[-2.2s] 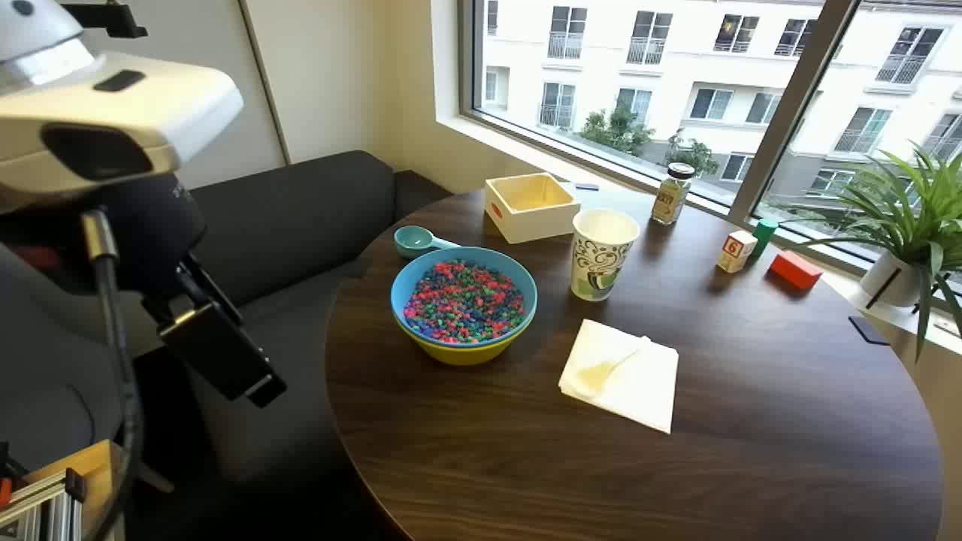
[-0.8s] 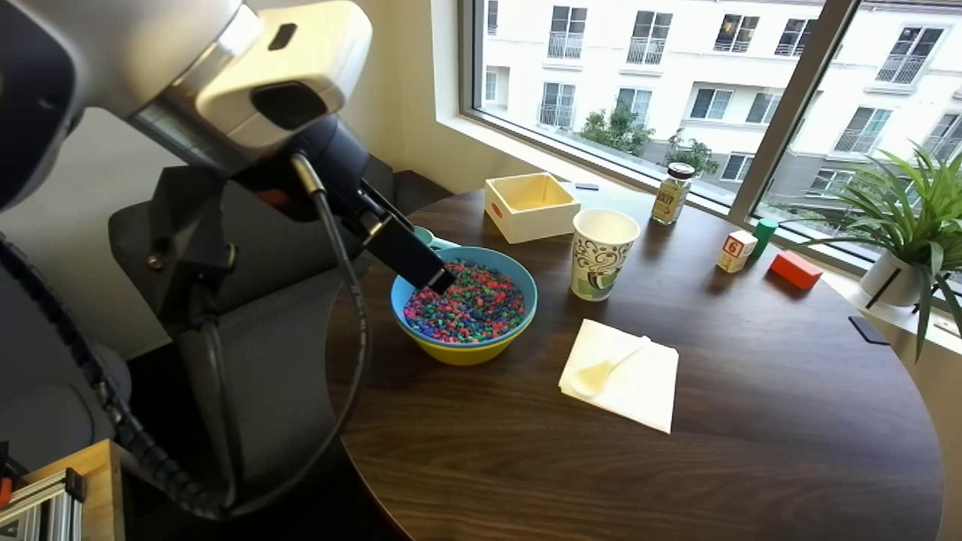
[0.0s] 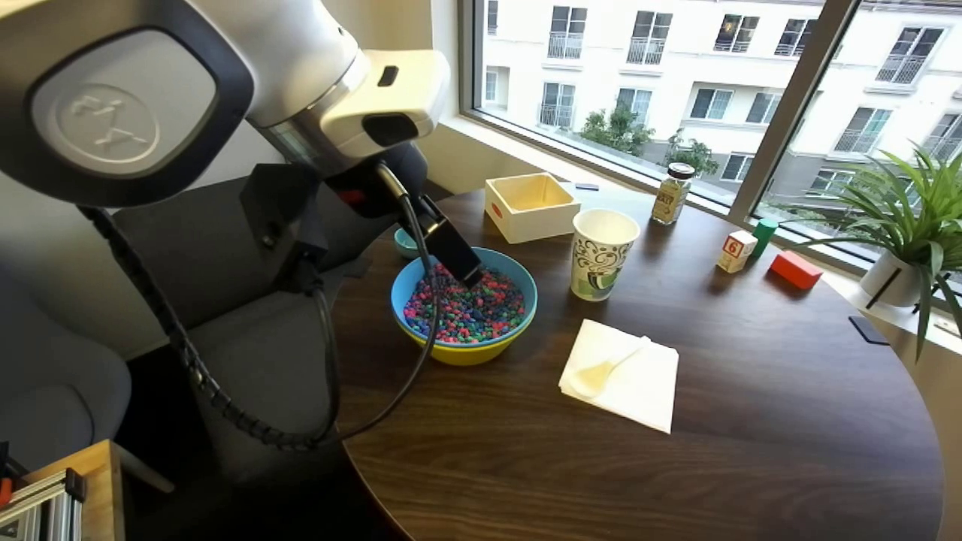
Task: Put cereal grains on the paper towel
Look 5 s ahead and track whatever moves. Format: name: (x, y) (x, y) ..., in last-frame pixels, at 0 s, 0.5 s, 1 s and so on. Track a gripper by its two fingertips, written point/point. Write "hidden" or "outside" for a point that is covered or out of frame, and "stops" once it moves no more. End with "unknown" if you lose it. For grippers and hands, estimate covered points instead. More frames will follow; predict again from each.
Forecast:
gripper: (475, 280)/(435, 241) (481, 304)/(442, 264) (497, 312)/(458, 274) (501, 309)/(466, 275) (491, 300)/(479, 288) (493, 293)/(488, 289) (507, 280)/(502, 276) (554, 309)/(549, 304) (568, 355)/(562, 349) (594, 367)/(588, 361) (597, 375)/(591, 369)

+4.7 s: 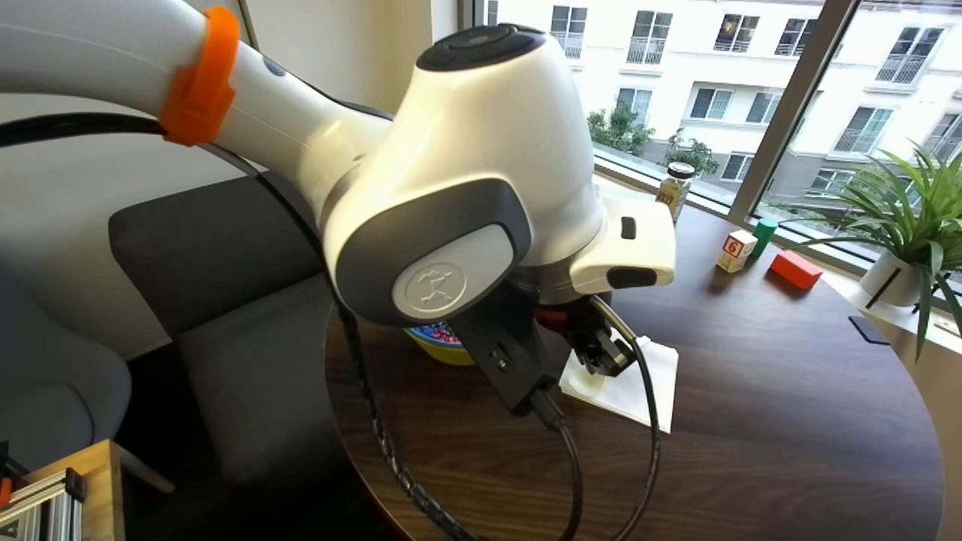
white plastic spoon: (609, 367) (609, 367) (609, 367) (609, 367) (609, 367) (609, 367) (609, 367) (610, 361) (612, 356) (621, 322) (584, 275)
cluster of red and green cereal grains: hidden hidden hidden (585, 383) hidden hidden hidden hidden hidden hidden (532, 266)
gripper: (596, 369)/(589, 363) (597, 374)/(591, 368) (606, 378)/(581, 354) (624, 374)/(576, 331) (641, 366)/(587, 318) (647, 368)/(594, 323) (640, 365)/(606, 336) (626, 357)/(619, 351) (628, 356)/(621, 349) (643, 324)/(636, 318) (622, 272)/(616, 265)

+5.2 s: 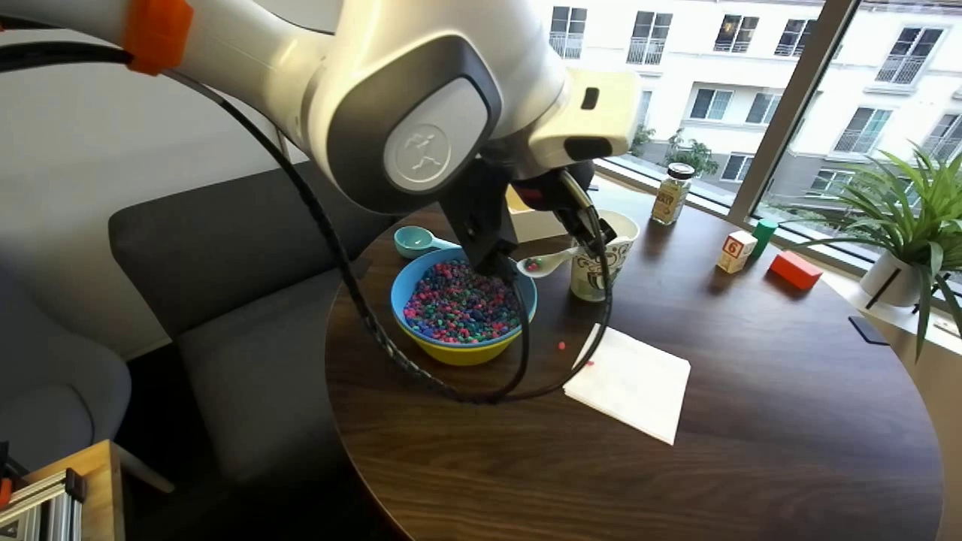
white plastic spoon: (565, 255) (507, 214) (476, 183) (508, 248) (538, 261) (512, 233) (510, 214) (512, 210) (508, 201) (512, 200) (543, 217)
cluster of red and green cereal grains: (532, 266) (479, 227) (449, 204) (479, 275) (506, 291) (481, 262) (480, 248) (485, 249) (484, 245) hidden hidden
gripper: (597, 253)/(591, 247) (539, 206)/(534, 200) (504, 172)/(498, 168) (537, 236)/(530, 232) (574, 241)/(565, 238) (543, 214)/(536, 211) (533, 196)/(527, 193) (530, 193)/(523, 192) (524, 177)/(518, 178) (525, 175)/(519, 177) (561, 202)/(554, 202)

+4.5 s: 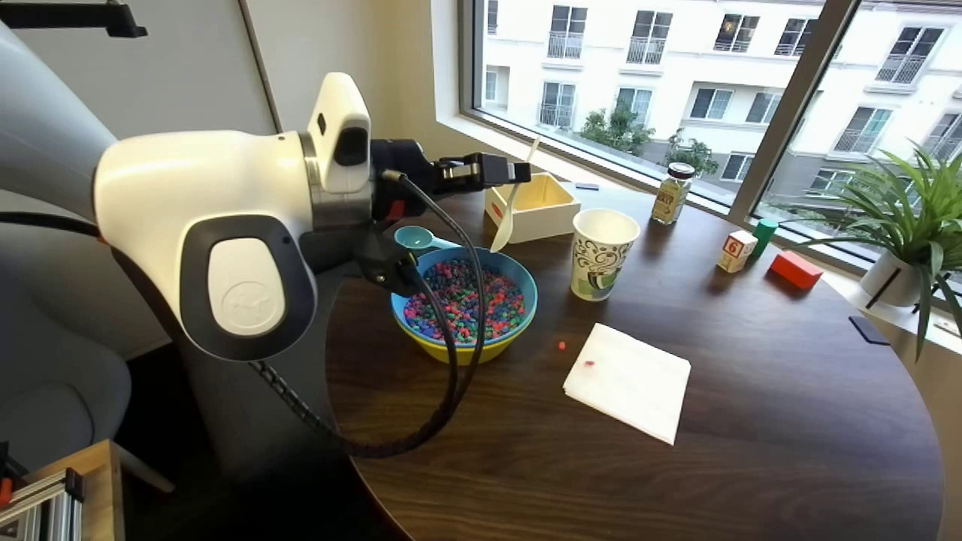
white plastic spoon: (513, 200) (545, 218) (578, 236) (608, 257) (625, 289) (632, 297) (621, 330) (606, 370) (588, 405) (575, 425) (573, 430)
gripper: (526, 175)/(520, 177) (564, 203)/(557, 203) (607, 222)/(599, 220) (642, 240)/(633, 236) (662, 280)/(653, 273) (664, 284)/(655, 276) (669, 302)/(660, 293) (647, 340)/(639, 331) (633, 408)/(627, 397) (604, 435)/(600, 425) (639, 438)/(621, 395)

